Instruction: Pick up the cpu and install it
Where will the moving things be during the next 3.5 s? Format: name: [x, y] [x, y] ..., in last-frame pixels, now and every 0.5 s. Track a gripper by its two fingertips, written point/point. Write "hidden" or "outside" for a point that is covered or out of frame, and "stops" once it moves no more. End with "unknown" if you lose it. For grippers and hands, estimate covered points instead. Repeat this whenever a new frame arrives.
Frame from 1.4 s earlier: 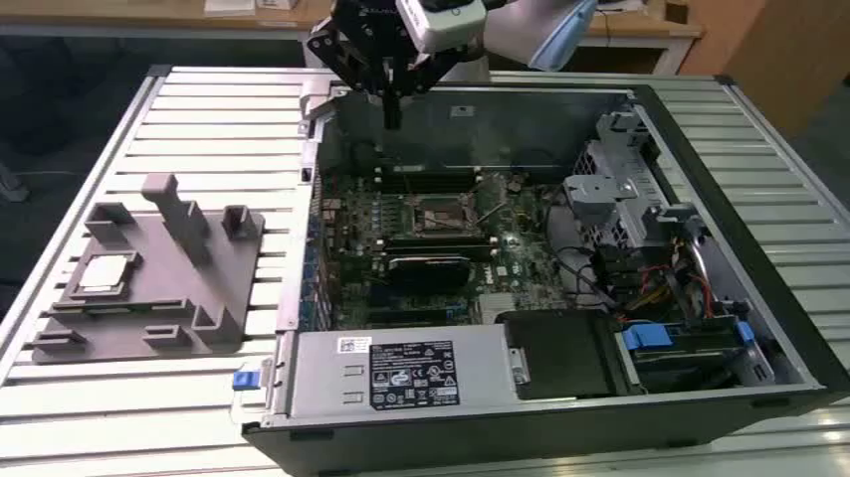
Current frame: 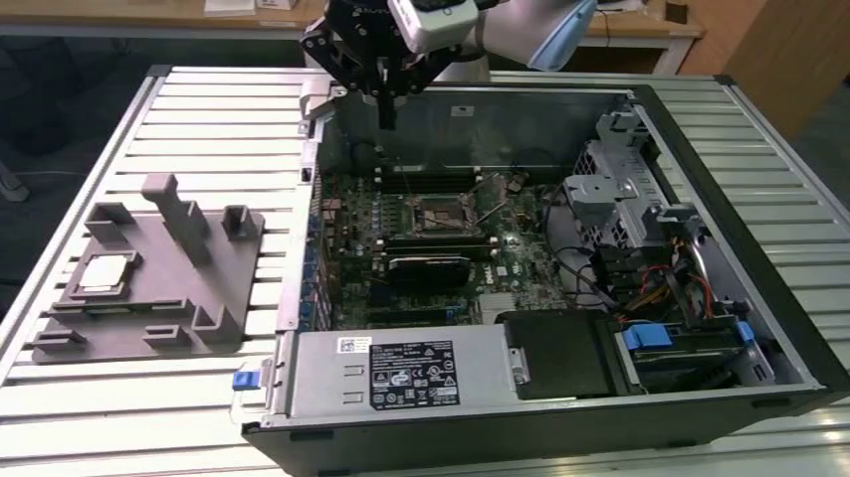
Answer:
gripper: [389, 129]/[388, 129] [384, 129]/[384, 129] [379, 129]/[379, 129] [374, 130]/[373, 130] [368, 130]/[368, 130] [363, 130]/[362, 130] [357, 130]/[357, 130] [352, 130]/[352, 130]

